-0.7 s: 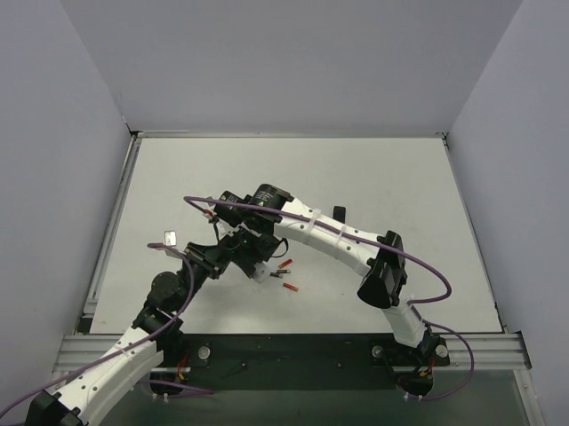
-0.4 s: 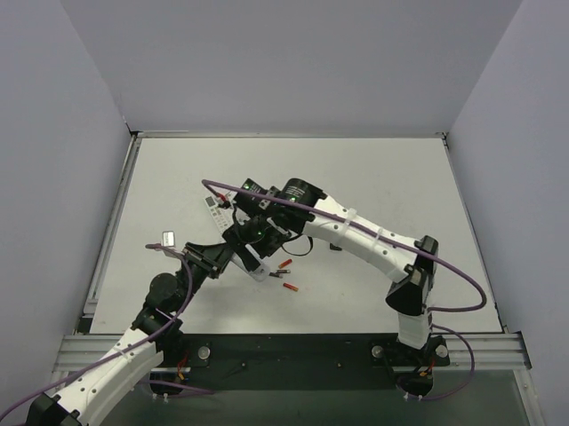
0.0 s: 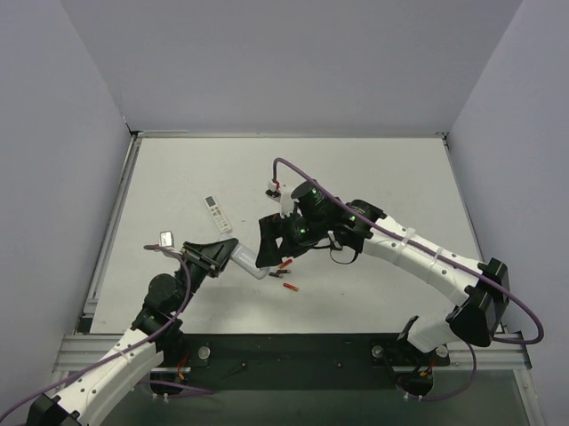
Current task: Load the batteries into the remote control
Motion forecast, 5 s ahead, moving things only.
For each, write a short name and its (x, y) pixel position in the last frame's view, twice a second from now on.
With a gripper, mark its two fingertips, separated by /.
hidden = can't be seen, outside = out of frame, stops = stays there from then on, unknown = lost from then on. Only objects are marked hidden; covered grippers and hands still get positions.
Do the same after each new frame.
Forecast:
wide white remote with display: (246, 258) (245, 256) (244, 254) (244, 254) (251, 248) hidden hidden hidden (399, 225) stops
robot's left gripper: (235, 242)/(235, 239) (235, 240)/(234, 237) (234, 238)/(233, 235) (234, 238)/(233, 235) (234, 241)/(230, 234) (222, 254)/(234, 242) (174, 236)/(202, 229) (153, 238)/(184, 230) stops
robot's right gripper: (258, 265)/(275, 257) (251, 266)/(261, 263) (251, 267)/(254, 267) (252, 266)/(254, 266) (255, 265)/(258, 264) (306, 241)/(309, 240) (383, 237)/(388, 237) (404, 234)/(408, 232) (397, 239)/(405, 233) (381, 241)/(399, 227) (377, 201)/(412, 201)

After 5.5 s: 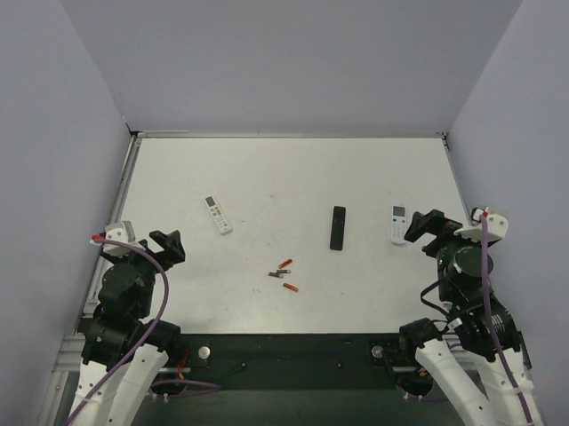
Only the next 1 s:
robot's right gripper: (416, 212)/(451, 224) (423, 238)/(457, 248) (419, 240)/(455, 249)

